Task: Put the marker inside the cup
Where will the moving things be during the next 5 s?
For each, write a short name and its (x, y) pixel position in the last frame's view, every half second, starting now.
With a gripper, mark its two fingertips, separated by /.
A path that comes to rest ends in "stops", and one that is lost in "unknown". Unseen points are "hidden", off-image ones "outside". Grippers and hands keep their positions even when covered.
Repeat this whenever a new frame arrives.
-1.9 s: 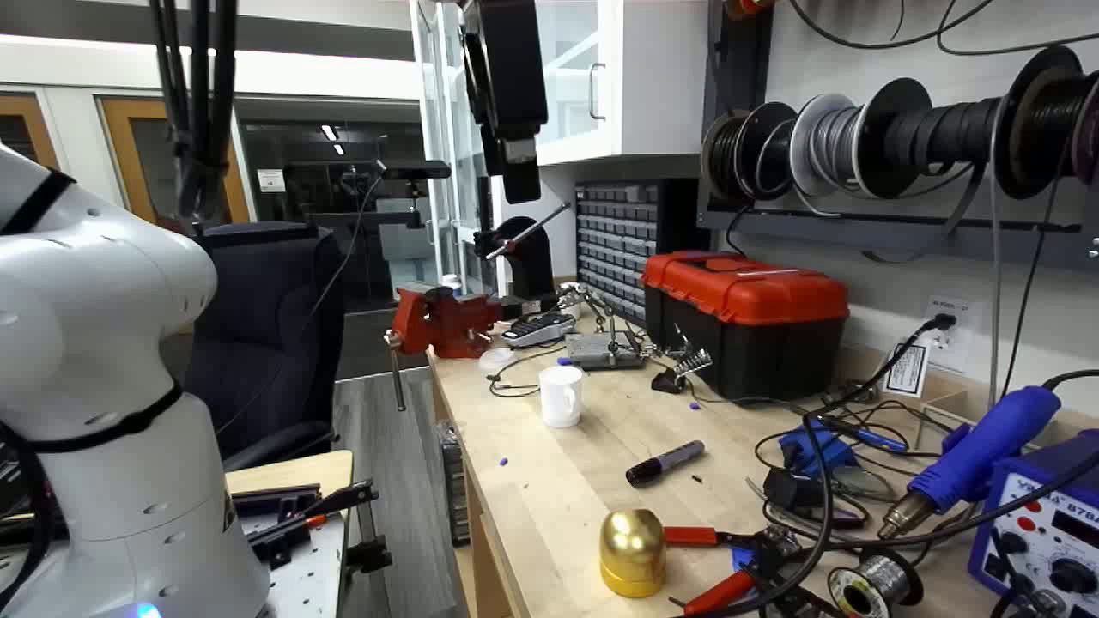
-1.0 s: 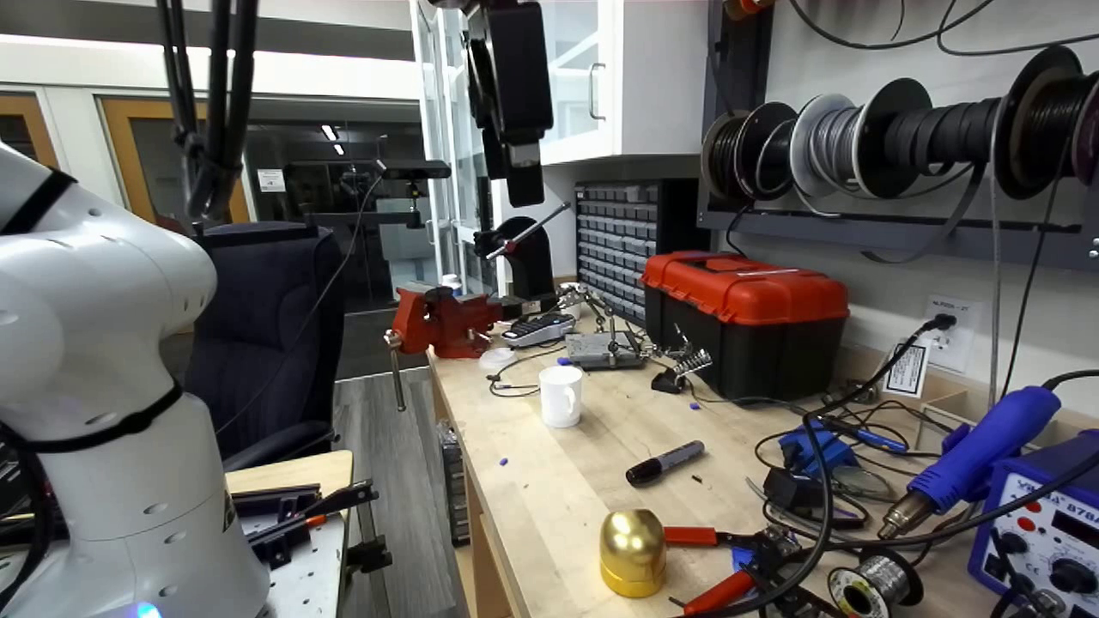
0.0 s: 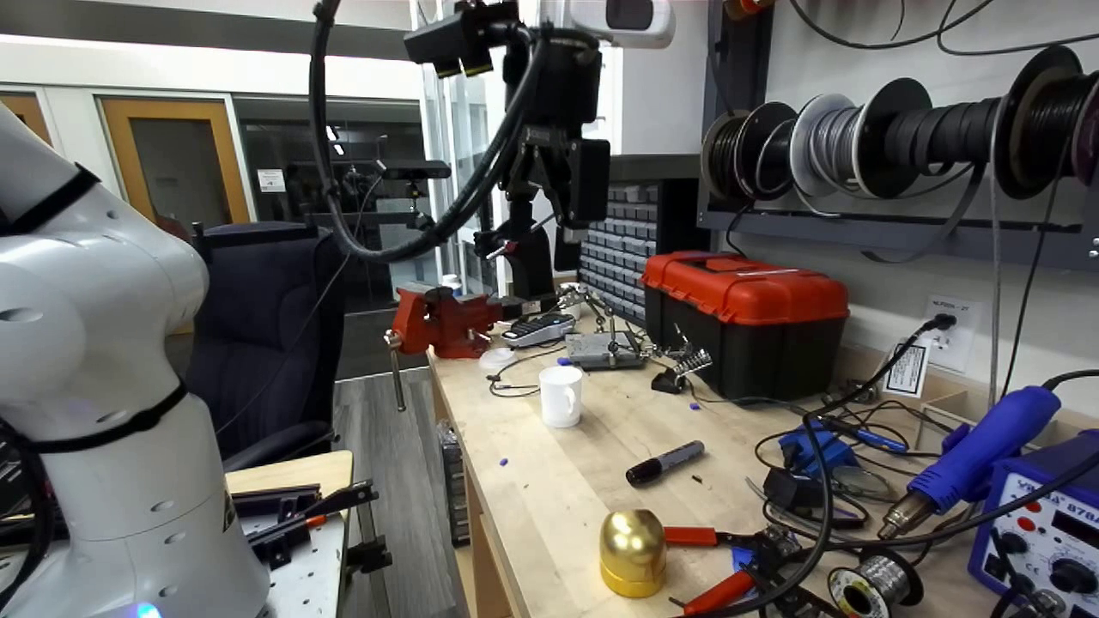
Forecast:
gripper: (564, 269)/(521, 243) (614, 297)/(563, 275) (660, 317)/(604, 303) (664, 323)/(608, 309) (673, 353)/(620, 341) (674, 401)/(626, 384) (681, 434)/(635, 412) (674, 461)/(632, 432) (668, 466)/(627, 436) (670, 476)/(628, 446) (668, 481)/(634, 456)

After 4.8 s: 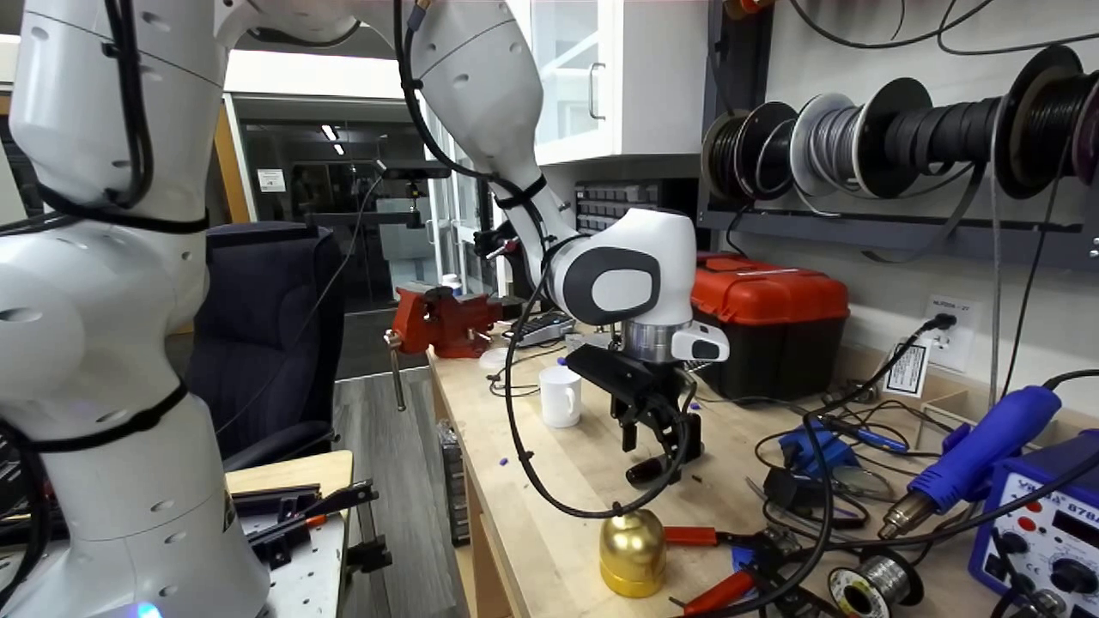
black and gray marker: (665, 462) (665, 462) (666, 458) (667, 447) (663, 436) (655, 409) (632, 385) (608, 362) (599, 358) (592, 353) (583, 351)
gripper: (671, 480)/(630, 451) (662, 480)/(640, 464) (658, 478)/(645, 468) (663, 465)/(649, 456) (657, 452)/(643, 444) (652, 425)/(636, 419) (633, 388)/(616, 382) (614, 364)/(595, 358) (603, 360)/(583, 354) (592, 362)/(573, 357) (591, 356)/(572, 352)

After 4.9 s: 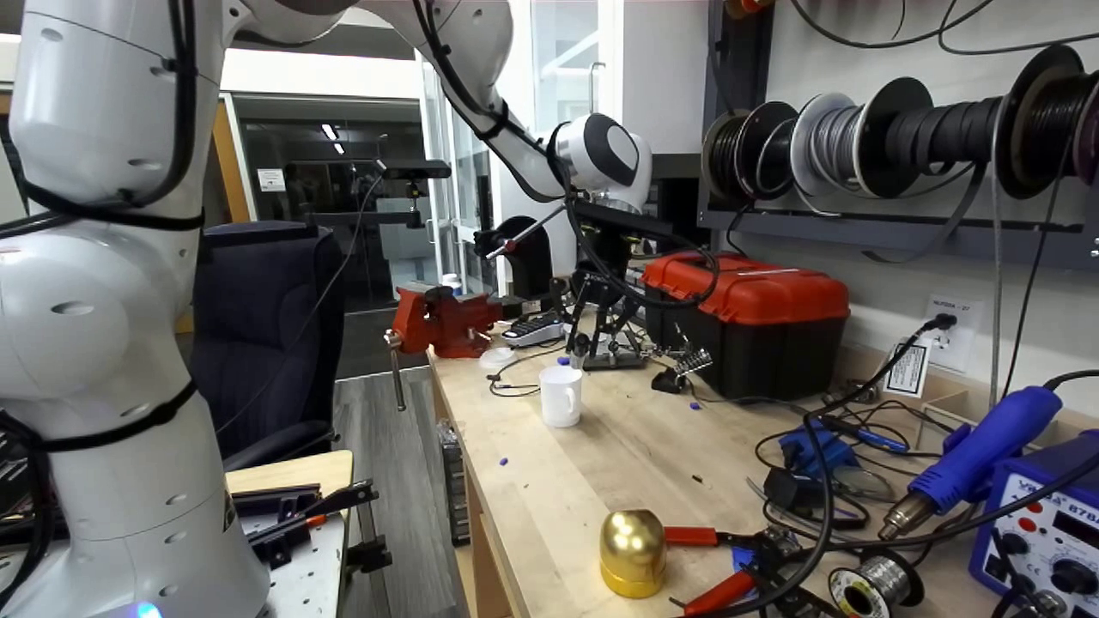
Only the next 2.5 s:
black and gray marker: (584, 350) (578, 353) (572, 357) (567, 363) (565, 374) (562, 385)
gripper: (590, 358)/(571, 354) (590, 348)/(572, 344) (582, 354)/(565, 350) (580, 362)/(563, 358) (578, 371)/(562, 366) (577, 372)/(550, 364)

